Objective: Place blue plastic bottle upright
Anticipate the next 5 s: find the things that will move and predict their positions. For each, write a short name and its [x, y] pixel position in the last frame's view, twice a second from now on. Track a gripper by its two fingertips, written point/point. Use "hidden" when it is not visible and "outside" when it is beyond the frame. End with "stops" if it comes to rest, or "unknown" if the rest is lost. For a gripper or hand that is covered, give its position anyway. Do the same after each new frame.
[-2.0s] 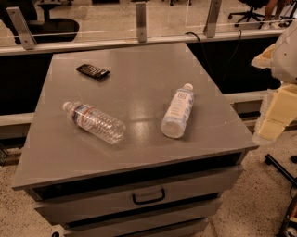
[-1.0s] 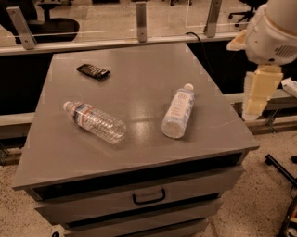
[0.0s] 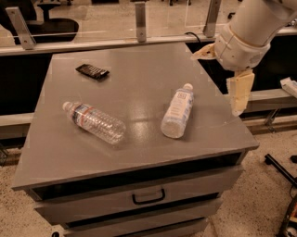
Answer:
clear plastic bottle with blue and white label: [178, 112] [178, 112] [178, 112] [178, 112] [178, 112] [176, 111] [176, 110] [182, 101] [184, 96] [185, 92] [189, 87]
robot gripper with yellow fingers: [192, 57]/[236, 114] [188, 59]/[234, 114] [178, 70]/[230, 114] [168, 82]/[223, 115] [162, 93]/[212, 116] [164, 100]/[195, 114] [165, 103]/[191, 114] [170, 94]/[196, 104] [172, 88]/[195, 99] [173, 85]/[195, 95] [178, 82]/[198, 92]

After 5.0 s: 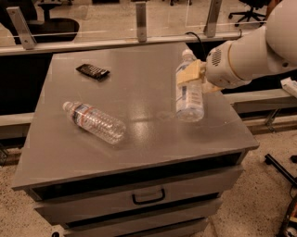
clear plastic bottle with blue and white label: [189, 87] [190, 80] [192, 69] [190, 65] [188, 64] [187, 64] [182, 62] [184, 66] [183, 66] [184, 70] [185, 76]
robot gripper with yellow fingers: [178, 82]/[198, 92] [179, 76]/[197, 84] [186, 66]/[197, 69] [186, 67]/[195, 65] [186, 69]/[194, 64] [185, 69]/[192, 62] [185, 72]/[187, 59] [185, 79]/[188, 63] [185, 79]/[187, 63] [185, 85]/[190, 68] [186, 91]/[192, 74]

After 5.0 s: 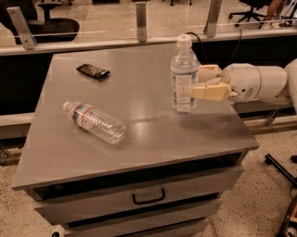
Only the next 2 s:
clear plastic bottle with blue and white label: [185, 76] [190, 89] [196, 94] stops
robot gripper with yellow fingers: [186, 91]/[192, 74] [191, 104]/[196, 86] [197, 114]/[202, 96] [213, 122]/[207, 86] [228, 130]/[212, 76]

